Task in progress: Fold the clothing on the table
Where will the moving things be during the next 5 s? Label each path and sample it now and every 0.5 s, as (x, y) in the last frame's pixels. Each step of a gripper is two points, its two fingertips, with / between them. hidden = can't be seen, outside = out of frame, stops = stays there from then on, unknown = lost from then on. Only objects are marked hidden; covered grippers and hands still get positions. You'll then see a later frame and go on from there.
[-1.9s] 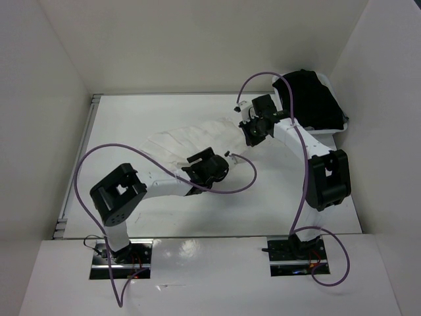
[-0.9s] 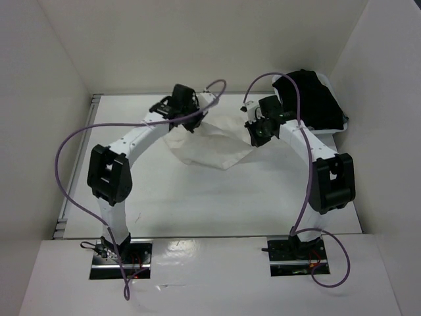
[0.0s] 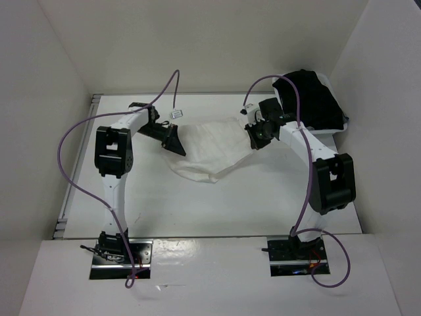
robot's left gripper: (186, 155)/(186, 155) (179, 153)/(187, 162) (185, 154)/(197, 170) (199, 156)/(213, 171) (208, 169)/(221, 183) (205, 164)/(218, 178) (207, 161)/(219, 174) (208, 157)/(217, 171) (209, 153)/(216, 168) (190, 143)/(197, 156) (174, 141)/(182, 156)

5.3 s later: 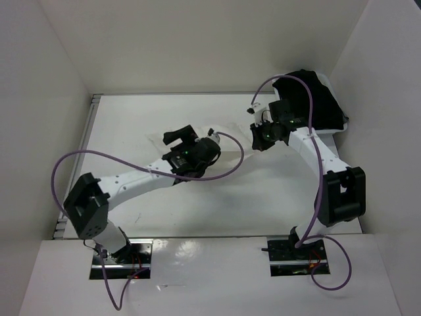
white pleated skirt: (205, 147) (208, 152) (211, 157) (214, 162) (213, 162) (212, 161) (212, 161) (211, 160) (218, 129) (220, 135) (215, 145)
robot's left gripper: (165, 133)/(177, 149) (169, 148)/(181, 163) (184, 148)/(192, 159) (172, 172)/(180, 182) (158, 167)/(173, 174) (152, 174)/(167, 174) (162, 172)/(171, 167) (168, 167)/(169, 167) (180, 118)/(180, 118) (193, 105)/(193, 105) (184, 120)/(184, 120)

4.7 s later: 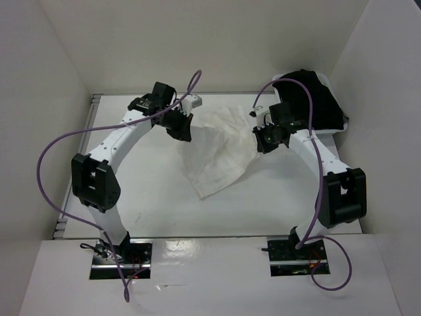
white pleated skirt: (218, 149) (213, 143) (212, 144) (210, 144) (210, 144) (210, 144) (210, 143) (211, 142) (218, 131) (225, 128) (217, 152)
robot's left gripper: (191, 139)/(191, 139) (166, 127)/(169, 128) (160, 142)/(174, 147) (181, 180)/(193, 195) (192, 181)/(201, 201) (194, 178)/(202, 197) (198, 182)/(203, 191) (198, 188)/(198, 188) (186, 154)/(186, 154) (181, 123)/(181, 123) (165, 127)/(165, 127)
robot's right gripper: (258, 150)/(258, 150) (258, 150)/(258, 150) (257, 149)/(257, 149) (257, 149)/(257, 149) (258, 149)/(258, 149) (258, 149)/(258, 149) (258, 149)/(258, 149) (258, 149)/(258, 149) (258, 143)/(258, 143) (254, 103)/(254, 103) (264, 123)/(264, 123)

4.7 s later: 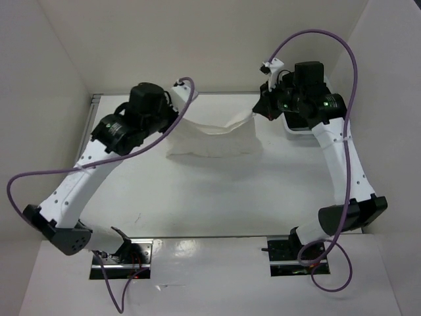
white pleated skirt: (214, 136) (220, 163) (224, 181) (220, 159) (215, 153) (215, 154) (215, 154) (214, 156) (208, 165) (197, 176) (199, 175)
robot's left gripper: (174, 115)/(174, 115) (158, 137)/(158, 137) (182, 139)/(182, 139) (177, 118)/(177, 118) (156, 101)/(172, 108) (133, 118)/(153, 121) (96, 154)/(118, 153) (93, 160)/(115, 158) (92, 160)/(115, 158) (94, 160)/(117, 159) (132, 151)/(147, 154)
robot's right gripper: (254, 109)/(254, 109) (268, 133)/(268, 133) (258, 118)/(258, 118) (248, 119)/(248, 119) (231, 98)/(232, 98) (224, 112)/(241, 106) (217, 155)/(231, 141) (203, 149)/(219, 141) (199, 165)/(216, 158) (179, 163)/(198, 156) (210, 120)/(231, 113)

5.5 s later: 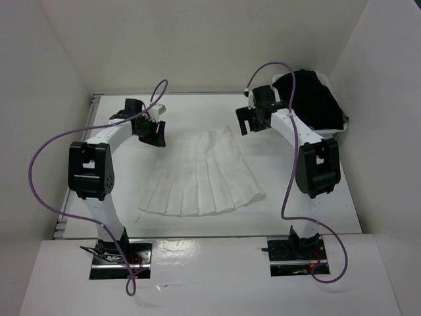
white pleated skirt: (199, 174) (199, 174) (199, 174) (199, 174) (199, 176) (199, 178) (201, 179) (201, 179) (206, 146) (210, 121) (211, 155)
robot's left gripper: (156, 142)/(165, 145) (157, 136)/(167, 139) (160, 137)/(167, 139) (162, 138)/(162, 139) (161, 142)/(162, 142) (164, 143)/(164, 143) (167, 141)/(168, 141) (167, 141)/(168, 141) (169, 124)/(169, 124) (167, 80)/(167, 80) (156, 138)/(156, 139)
robot's right gripper: (242, 133)/(261, 128) (241, 134)/(259, 128) (240, 134)/(258, 128) (234, 136)/(250, 130) (232, 138)/(243, 133) (227, 132)/(234, 128) (226, 134)/(230, 131) (227, 137)/(229, 135) (230, 124)/(230, 124) (244, 85)/(244, 85) (255, 125)/(255, 125)

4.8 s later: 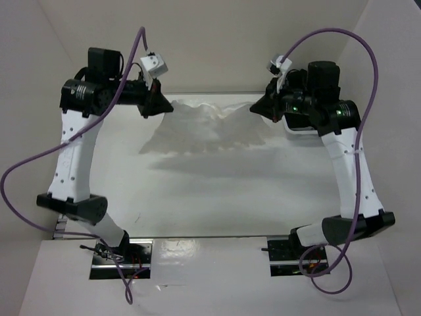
white pleated skirt: (210, 128) (212, 194) (220, 192) (212, 174) (210, 169) stops
robot's left gripper: (172, 108)/(173, 109) (162, 147)/(163, 147) (175, 156)/(176, 156) (173, 134)/(174, 134) (156, 113)/(173, 119) (104, 109)/(124, 110) (101, 145)/(123, 145) (131, 144)/(148, 147) (157, 144)/(172, 148) (163, 133)/(175, 136) (163, 136)/(174, 137)
robot's right gripper: (250, 108)/(250, 108) (248, 130)/(248, 130) (234, 149)/(234, 149) (234, 126)/(234, 126) (236, 112)/(254, 106) (289, 122)/(313, 121) (287, 149)/(310, 149) (279, 134)/(300, 131) (255, 142)/(273, 134) (238, 139)/(252, 132) (240, 135)/(254, 130)

